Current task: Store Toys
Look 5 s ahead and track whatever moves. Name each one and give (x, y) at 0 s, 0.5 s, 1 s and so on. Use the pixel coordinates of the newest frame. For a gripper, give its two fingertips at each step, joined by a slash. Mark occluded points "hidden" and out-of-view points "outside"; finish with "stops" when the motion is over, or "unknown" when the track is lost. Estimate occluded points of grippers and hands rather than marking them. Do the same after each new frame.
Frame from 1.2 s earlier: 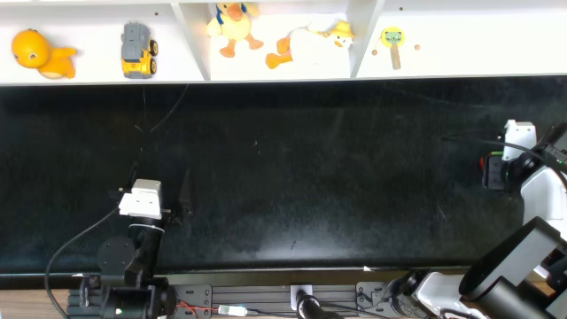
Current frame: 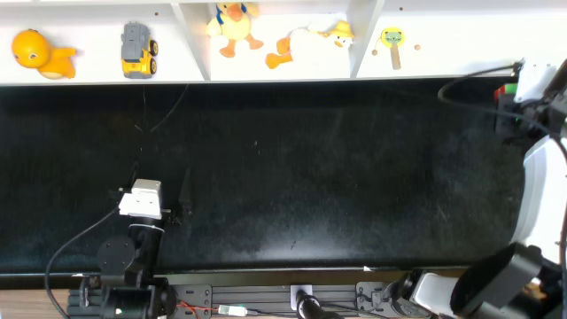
multicolored puzzle cube: (511, 98) (500, 73) (491, 60) stops
robot's right gripper: (505, 107)/(532, 105) (493, 79)/(519, 77) (486, 66)/(510, 64) (470, 66)/(516, 64) (455, 113)/(505, 111) (400, 126)/(451, 126) (386, 163)/(434, 160) (382, 162)/(431, 156) stops

